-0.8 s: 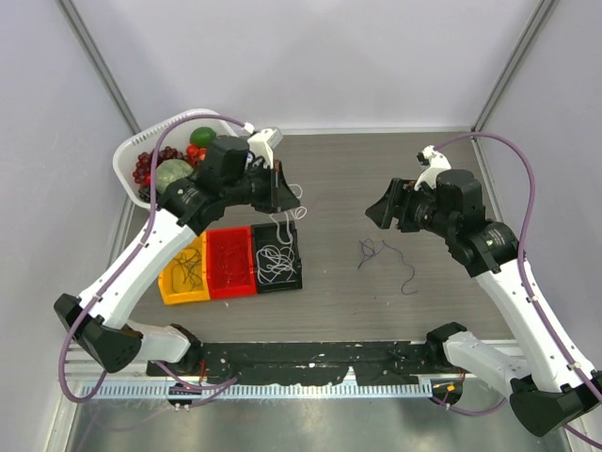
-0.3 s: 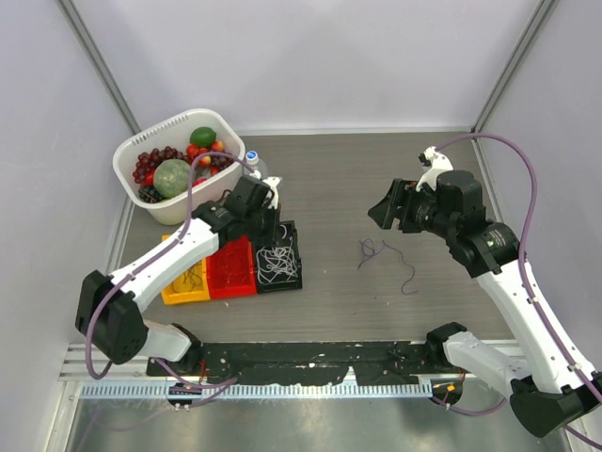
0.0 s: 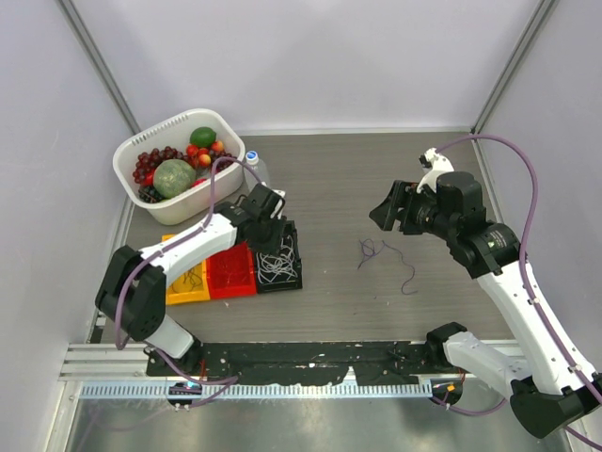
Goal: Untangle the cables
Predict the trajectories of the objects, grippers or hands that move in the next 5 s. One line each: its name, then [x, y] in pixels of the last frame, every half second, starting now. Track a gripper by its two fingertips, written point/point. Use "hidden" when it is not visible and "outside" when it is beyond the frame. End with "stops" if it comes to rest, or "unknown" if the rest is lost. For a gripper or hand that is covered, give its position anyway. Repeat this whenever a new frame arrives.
thin purple cable: [387, 259] [387, 259] [387, 259] [386, 259] [385, 257] [370, 235] [346, 208] [317, 227] [287, 246] [303, 266] [302, 272]
robot's left gripper: [268, 252]/[280, 254] [295, 230]/[317, 239] [353, 261]/[372, 271] [364, 257]/[365, 258] [365, 253]/[366, 254] [332, 207]/[333, 207] [260, 169]/[262, 169] [211, 191]/[213, 191] [263, 229]/[267, 230] [310, 243]/[313, 246] [313, 252]/[315, 256]
robot's right gripper: [372, 213]/[395, 214] [387, 224]/[413, 229] [400, 253]/[423, 262] [395, 260]/[417, 268] [394, 264]/[411, 268] [413, 250]/[413, 250] [414, 231]/[414, 231] [300, 233]/[300, 233] [288, 245]/[288, 245] [308, 261]/[308, 261] [316, 263]/[316, 263]

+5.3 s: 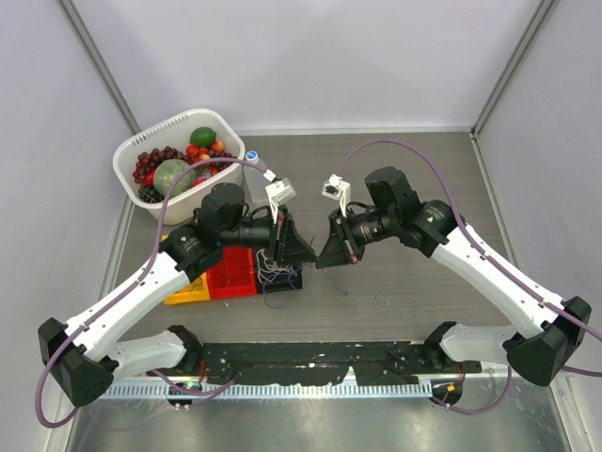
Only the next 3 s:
thin purple cable: [302, 275] [308, 272] [295, 255] [215, 257] [187, 262] [187, 268] [191, 269]
robot's left gripper: [314, 253]/[317, 257] [316, 255]/[318, 259] [307, 245]/[308, 246] [203, 227]/[205, 226] [157, 226]/[159, 226] [185, 251]/[186, 250] [180, 258]/[200, 248]
robot's right gripper: [317, 264]/[317, 264] [319, 264]/[319, 264] [318, 262]/[326, 253] [338, 237]/[355, 229] [340, 238]/[357, 230] [340, 241]/[358, 233] [343, 243]/[361, 236]

